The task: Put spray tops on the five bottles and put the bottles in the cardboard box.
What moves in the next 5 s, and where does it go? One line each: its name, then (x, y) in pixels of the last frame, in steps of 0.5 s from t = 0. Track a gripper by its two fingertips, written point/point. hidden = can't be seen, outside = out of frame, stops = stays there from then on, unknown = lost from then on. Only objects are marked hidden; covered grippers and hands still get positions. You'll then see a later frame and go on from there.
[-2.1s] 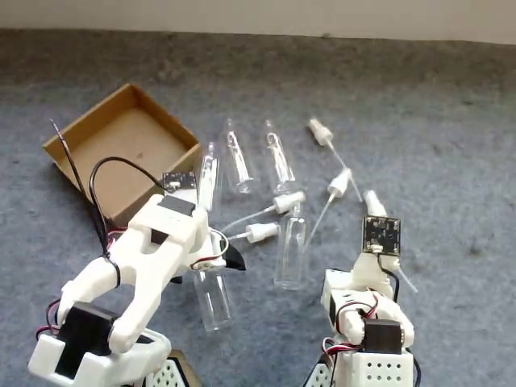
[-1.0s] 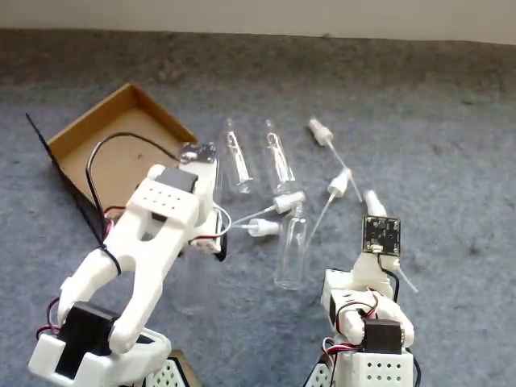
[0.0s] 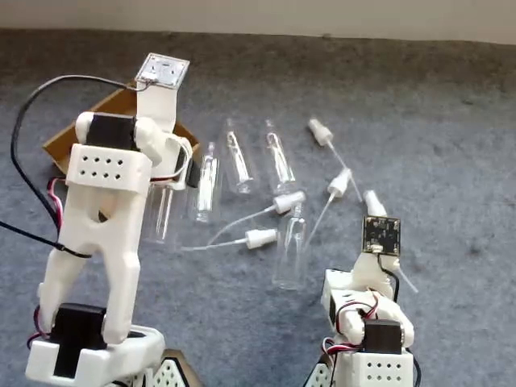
clear plastic bottle: (165, 196) (169, 193) (173, 191) (182, 193) (194, 198) (206, 204) (209, 206) (209, 206) (209, 206) (212, 208) (226, 216)
white spray top with tube: (331, 198) (331, 198) (331, 198) (331, 198) (331, 198) (331, 198) (331, 198) (331, 198) (338, 206) (337, 202) (338, 183)
left gripper: (149, 182)/(195, 186) (151, 181)/(198, 187) (153, 180)/(201, 188) (161, 180)/(211, 189) (175, 182)/(225, 191) (189, 183)/(239, 192) (192, 186)/(242, 195) (192, 186)/(242, 195) (192, 186)/(242, 196) (196, 188)/(244, 201) (214, 196)/(257, 212)
right gripper: (348, 280)/(358, 280) (352, 262)/(361, 262) (356, 245)/(363, 244) (367, 232)/(376, 232) (382, 223)/(394, 224) (398, 213)/(412, 216) (363, 180)/(389, 181) (337, 172)/(371, 175) (327, 187)/(358, 189) (327, 184)/(350, 185) (327, 169)/(349, 169)

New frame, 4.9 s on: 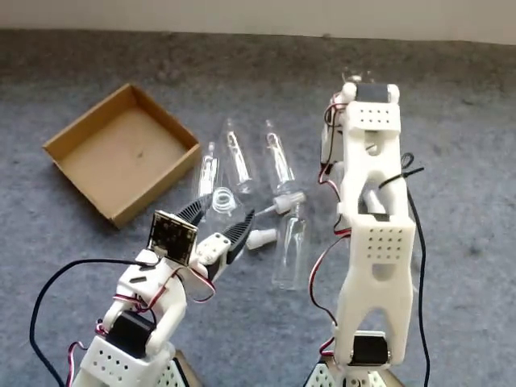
clear plastic bottle: (223, 214) (238, 225) (253, 236) (268, 248) (274, 252) (274, 252) (274, 252) (274, 252) (274, 252) (274, 252) (264, 242)
white spray top with tube: (339, 187) (332, 168) (325, 149) (331, 139) (327, 150) (313, 166) (314, 169) (304, 187) (294, 200) (289, 224) (269, 223)
left gripper: (210, 193)/(254, 210) (226, 205)/(269, 223) (241, 216)/(284, 237) (259, 225)/(300, 251) (266, 229)/(307, 257) (266, 229)/(307, 257) (266, 229)/(307, 257) (266, 229)/(307, 257) (266, 229)/(307, 257) (266, 229)/(307, 257) (252, 220)/(296, 244)
right gripper: (329, 172)/(350, 173) (317, 157)/(343, 156) (305, 143)/(337, 140) (312, 127)/(346, 128) (308, 137)/(342, 141) (294, 154)/(327, 159) (297, 156)/(332, 162) (285, 177)/(322, 178) (275, 193)/(310, 192) (278, 214)/(312, 206) (301, 215)/(327, 210)

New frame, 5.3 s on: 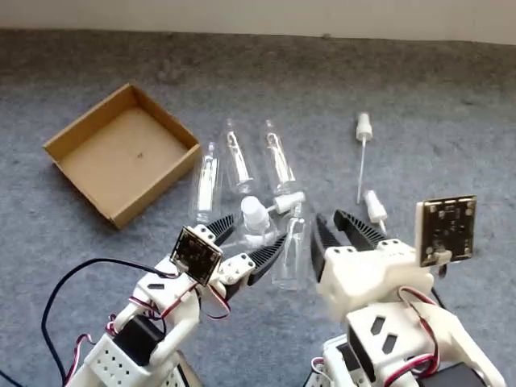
clear plastic bottle: (256, 234) (226, 208) (202, 187) (187, 176) (194, 169) (232, 169) (231, 171) (203, 156) (154, 123) (130, 103) (124, 98)
white spray top with tube: (256, 219) (227, 196) (203, 178) (183, 166) (188, 155) (231, 145) (218, 160) (191, 144) (146, 108) (125, 86) (119, 80)
left gripper: (241, 214)/(287, 234) (208, 185)/(259, 200) (182, 163)/(236, 174) (165, 151)/(220, 160) (173, 145)/(227, 154) (217, 150)/(268, 160) (212, 154)/(267, 162) (182, 139)/(237, 143) (132, 109)/(183, 108) (110, 90)/(155, 87) (104, 83)/(146, 81)
right gripper: (317, 213)/(337, 210) (307, 229)/(320, 227) (285, 239)/(293, 237) (245, 239)/(251, 236) (221, 233)/(226, 231) (220, 220)/(226, 217) (235, 205)/(239, 202) (235, 201)/(240, 199) stops

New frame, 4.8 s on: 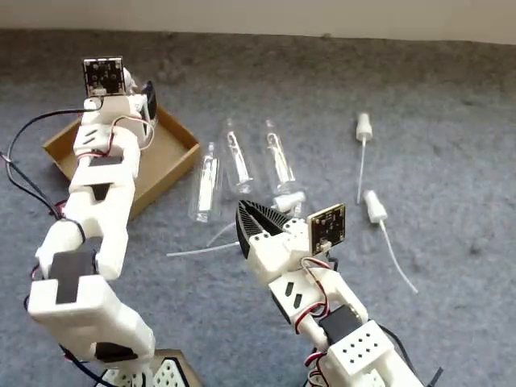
clear plastic bottle: (127, 98) (122, 100) (120, 103) (122, 105) (123, 107) (125, 109) stops
left gripper: (108, 83)/(150, 81) (103, 85)/(145, 83) (102, 88)/(142, 85) (99, 92)/(142, 90) (97, 97)/(142, 95) (94, 103)/(142, 100) (82, 126)/(136, 123) (89, 151)/(147, 151) (150, 175)/(205, 183) (185, 184)/(235, 194) (183, 174)/(228, 182)
right gripper: (238, 202)/(242, 200) (238, 202)/(242, 200) (238, 202)/(242, 200) (238, 202)/(242, 200) (238, 202)/(242, 200) (239, 202)/(243, 200) (251, 198)/(255, 196) (272, 193)/(277, 191) (314, 183)/(319, 182) (345, 178)/(350, 177) (348, 178)/(352, 177)

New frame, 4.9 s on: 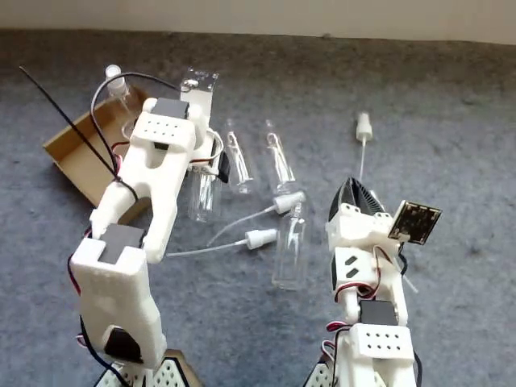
clear plastic bottle: (207, 185) (206, 184) (205, 184) (202, 183) (225, 165) (216, 176) (207, 194) (203, 207) (204, 197) stops
left gripper: (182, 175)/(227, 183) (187, 172)/(231, 178) (189, 174)/(233, 182) (189, 174)/(227, 181) (212, 154)/(255, 164) (202, 161)/(250, 172) (192, 175)/(242, 185) (184, 189)/(237, 197) (184, 184)/(237, 191) (184, 178)/(235, 186) (185, 180)/(235, 187)
right gripper: (348, 178)/(352, 177) (348, 178)/(352, 177) (348, 178)/(352, 177) (348, 178)/(352, 177) (348, 178)/(352, 177) (348, 178)/(352, 177) (358, 183)/(362, 183) (375, 191)/(380, 191) (382, 198)/(389, 198) (386, 205)/(394, 205) (379, 203)/(392, 203)

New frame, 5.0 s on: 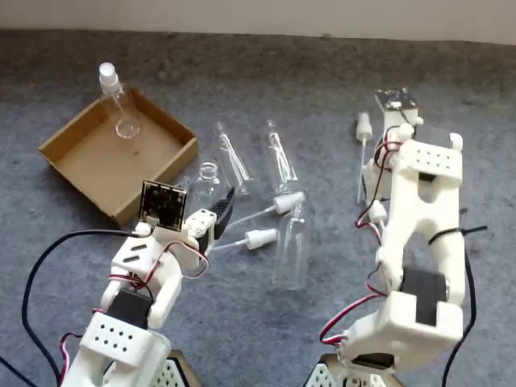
clear plastic bottle: (204, 194) (206, 193) (206, 193) (206, 196) (206, 196) (206, 196) (206, 196) (223, 206) stops
left gripper: (185, 180)/(235, 187) (188, 179)/(236, 185) (188, 179)/(236, 185) (189, 181)/(235, 189) (189, 181)/(235, 189) (189, 181)/(235, 189) (189, 181)/(235, 189) (206, 189)/(253, 200) stops
right gripper: (379, 203)/(392, 203) (353, 212)/(381, 206) (368, 215)/(397, 210) (372, 220)/(401, 216) (377, 223)/(406, 219) (373, 228)/(400, 223) (377, 230)/(399, 226) (394, 205)/(418, 206) (368, 218)/(399, 221) (367, 220)/(395, 223) (375, 216)/(397, 219)

